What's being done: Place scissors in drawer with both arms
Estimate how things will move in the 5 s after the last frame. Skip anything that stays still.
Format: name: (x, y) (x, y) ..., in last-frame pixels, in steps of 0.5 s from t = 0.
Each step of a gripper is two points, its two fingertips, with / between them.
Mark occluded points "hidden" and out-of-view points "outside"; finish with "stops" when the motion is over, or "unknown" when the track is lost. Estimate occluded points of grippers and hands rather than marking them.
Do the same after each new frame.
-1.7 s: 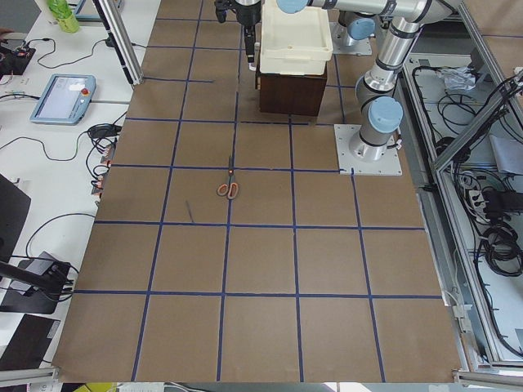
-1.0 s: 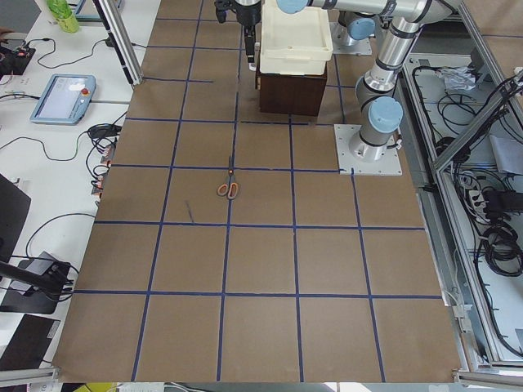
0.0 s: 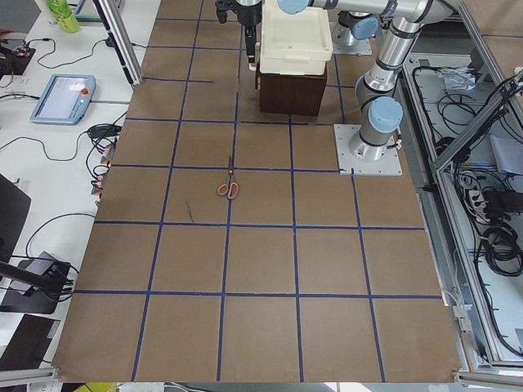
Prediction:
orange-handled scissors: (229, 181) (229, 181) (229, 181) (229, 181) (229, 181) (229, 181) (229, 181) (229, 181) (230, 182) (231, 181) (225, 171)
robot's left gripper: (252, 63)/(252, 46) (249, 72)/(248, 55) (240, 104)/(235, 87) (242, 129)/(229, 115) (239, 166)/(220, 155) (244, 173)/(222, 168) (239, 180)/(217, 178) (243, 180)/(223, 180) (245, 179)/(225, 180) (238, 181)/(227, 182) (232, 180)/(223, 180)
robot's right gripper: (237, 11)/(235, 1) (228, 34)/(221, 27) (238, 47)/(225, 43) (250, 50)/(236, 48) (253, 52)/(239, 51) (254, 56)/(241, 55) (255, 56)/(242, 55) (257, 54)/(244, 54) (256, 56)/(243, 55) (254, 56)/(241, 55) (251, 56)/(238, 54)

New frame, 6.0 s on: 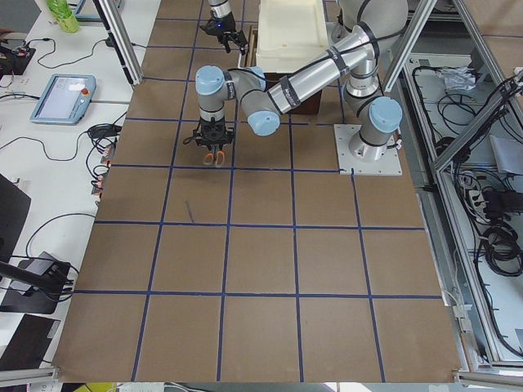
orange-handled scissors: (215, 150) (214, 143) (215, 135) (216, 128) (217, 121) (219, 115) (220, 110) (220, 107) (220, 104) (224, 93) (232, 71)
wooden drawer with white handle: (266, 61) (263, 61) (259, 61) (255, 61) (252, 61) (249, 61) (247, 61) stops
robot's left gripper: (221, 149)/(211, 149) (220, 143)/(210, 143) (219, 131)/(209, 132) (221, 126)/(211, 127) (222, 123)/(212, 124) (223, 113)/(213, 114) (225, 110)/(215, 110) (225, 108)/(215, 109) (225, 108)/(215, 109) (228, 94)/(218, 94) (236, 72)/(227, 72)
robot's right gripper: (244, 57)/(231, 54) (241, 55)/(228, 53) (238, 55)/(225, 53) (234, 55)/(222, 53) (231, 55)/(219, 52) (229, 56)/(216, 53) (226, 55)/(214, 52) (225, 54)/(213, 50) (225, 49)/(213, 45) (221, 14)/(209, 9) outside

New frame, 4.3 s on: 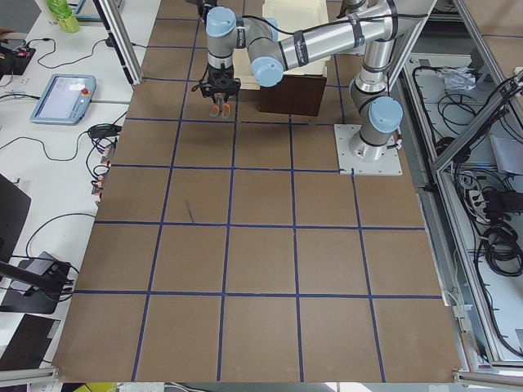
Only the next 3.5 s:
orange-handled scissors: (221, 102) (229, 80) (233, 61) (235, 50) (238, 56) (241, 61) stops
robot's left gripper: (225, 103)/(215, 103) (233, 80)/(223, 81) (241, 60)/(231, 60) (239, 48)/(231, 48) (243, 49)/(235, 49) (247, 50)/(234, 50) (247, 43)/(226, 42) (248, 54)/(225, 49)
robot's right gripper: (222, 35)/(209, 30) outside outside outside stops

